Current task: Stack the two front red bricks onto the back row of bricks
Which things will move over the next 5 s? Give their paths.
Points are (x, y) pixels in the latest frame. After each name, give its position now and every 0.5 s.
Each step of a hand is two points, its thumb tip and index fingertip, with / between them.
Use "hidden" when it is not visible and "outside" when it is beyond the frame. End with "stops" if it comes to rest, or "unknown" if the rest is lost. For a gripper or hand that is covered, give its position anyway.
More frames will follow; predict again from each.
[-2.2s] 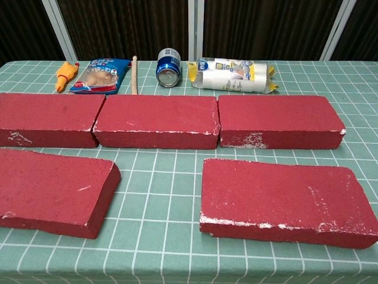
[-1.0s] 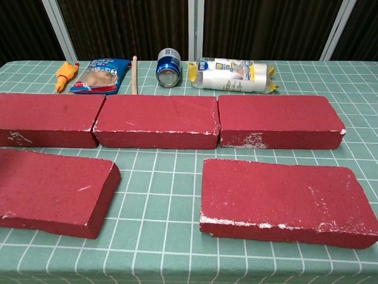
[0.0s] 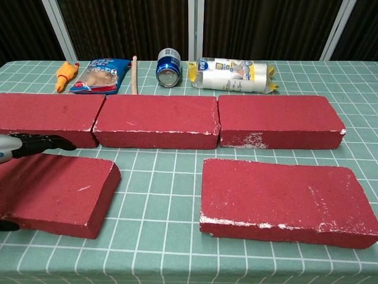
red brick: (31, 192) (32, 191) (33, 190) (30, 188) (19, 142) (58, 93) (76, 96) (81, 99) (85, 102) stops
left robot hand: (19, 227)/(76, 148) (31, 224)/(86, 149) (35, 225)/(90, 150) (32, 222)/(86, 152) (20, 177)/(75, 102) (67, 118)/(105, 58) (87, 115)/(121, 67) (93, 118)/(126, 72) (97, 121)/(129, 76) stops

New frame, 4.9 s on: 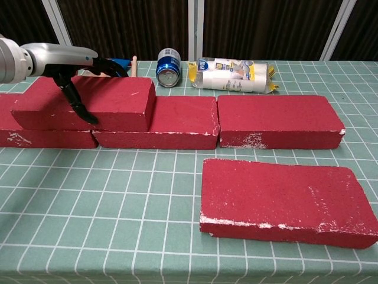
red brick with chipped white edge: (286, 202) (286, 202) (286, 202) (286, 202) (286, 202) (286, 202) (286, 202) (286, 202) (282, 198) (282, 193) (286, 156)
left robot hand: (98, 122)/(129, 78) (100, 125)/(131, 77) (99, 123)/(131, 74) (94, 110)/(126, 53) (4, 73)/(25, 18) outside outside outside outside outside outside
right robot hand: outside outside outside outside outside (377, 192)/(350, 109) (340, 241)/(280, 149) (309, 240)/(262, 157) (301, 236)/(259, 154) (299, 230)/(260, 150) (303, 193)/(267, 115)

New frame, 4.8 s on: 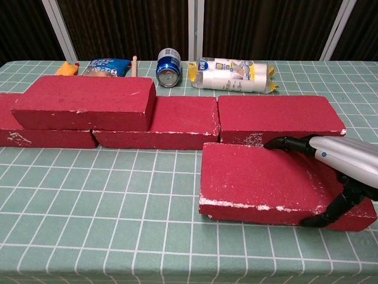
red brick with chipped white edge: (283, 186) (289, 111) (253, 79) (237, 89) (227, 97) (223, 100) (220, 102) (219, 103) (217, 102) (214, 104) (213, 105)
right robot hand: (301, 223)/(264, 146) (306, 149)/(270, 69) (272, 107)/(231, 43) (254, 114)/(220, 58) (242, 120)/(214, 68) (238, 123)/(211, 71) (234, 124)/(209, 73) (233, 125)/(207, 75) (231, 124)/(206, 74) (229, 126)/(203, 76) (227, 127)/(201, 77)

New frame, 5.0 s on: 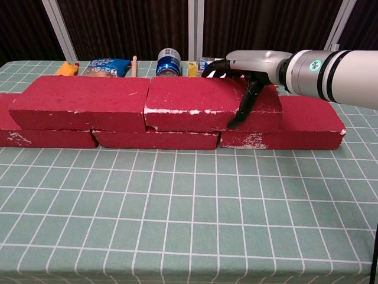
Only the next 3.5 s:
right robot hand: (227, 127)/(201, 77) (226, 128)/(200, 78) (227, 129)/(199, 76) (227, 129)/(197, 75) (226, 129)/(195, 75) (223, 127)/(192, 73) (223, 127)/(192, 71) (260, 91)/(228, 20)

